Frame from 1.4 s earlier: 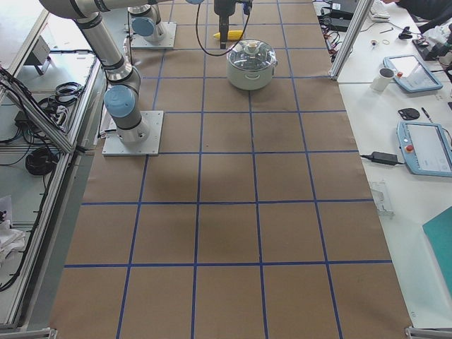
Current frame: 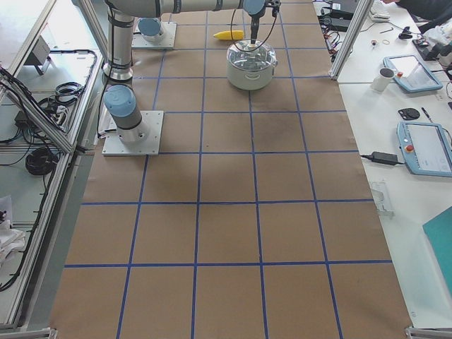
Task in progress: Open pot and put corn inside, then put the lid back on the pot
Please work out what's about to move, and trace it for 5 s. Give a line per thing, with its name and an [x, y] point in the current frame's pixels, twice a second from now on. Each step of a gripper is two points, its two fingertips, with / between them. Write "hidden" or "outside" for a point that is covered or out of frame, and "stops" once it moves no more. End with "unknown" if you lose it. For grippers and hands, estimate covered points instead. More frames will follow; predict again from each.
glass pot lid: [251, 54] [251, 54] [251, 54] [251, 51] [251, 41] [247, 48] [243, 58] [240, 59] [237, 60] stops
yellow corn cob: [229, 35] [229, 35] [229, 35] [229, 35] [229, 35] [230, 32] [232, 28] [237, 29] [243, 29] [248, 32] [252, 39]
robot's left gripper: outside/[243, 2] [234, 16]/[233, 23] [236, 27]/[236, 34] [236, 31]/[236, 39] [235, 33]/[234, 41] [235, 36]/[235, 40] [238, 29]/[238, 32] [248, 10]/[249, 12] [253, 20]/[252, 23] [253, 37]/[253, 40] [258, 40]/[258, 43]
robot's right gripper: [254, 33]/[253, 45] [254, 42]/[253, 53] [253, 46]/[253, 55] [253, 47]/[253, 53] [253, 34]/[252, 41] [252, 41]/[251, 48] [245, 48]/[246, 55] [238, 51]/[238, 58] stops

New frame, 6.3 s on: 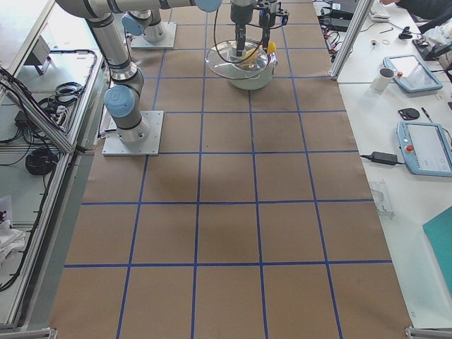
glass pot lid: [237, 59] [239, 60] [241, 60] [244, 56] [247, 53] [249, 51] stops
yellow corn cob: [258, 52] [254, 60] [251, 66] stops
robot's left gripper: [265, 50]/[265, 55] [261, 46]/[261, 55] [257, 30]/[256, 39] outside/[249, 5] outside stops
robot's right gripper: [239, 50]/[240, 57] [239, 50]/[240, 57] [246, 51]/[247, 58] [255, 41]/[256, 48] [252, 41]/[252, 47] [250, 44]/[250, 50] [250, 46]/[250, 52] [250, 48]/[250, 53] [251, 47]/[252, 53] stops

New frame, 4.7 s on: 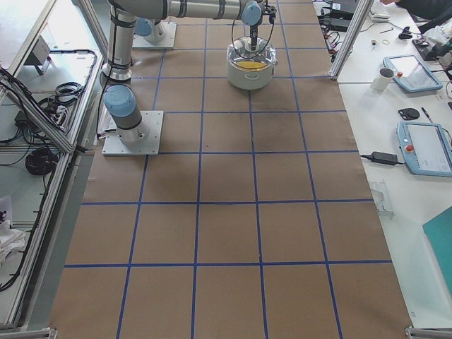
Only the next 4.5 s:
robot's right gripper: [254, 46]/[254, 52] [254, 46]/[254, 52] [253, 48]/[254, 53] [254, 48]/[254, 54] [253, 48]/[254, 54] [252, 49]/[252, 55] [252, 49]/[252, 55] [253, 40]/[254, 51] [252, 33]/[253, 45] [244, 41]/[246, 55]

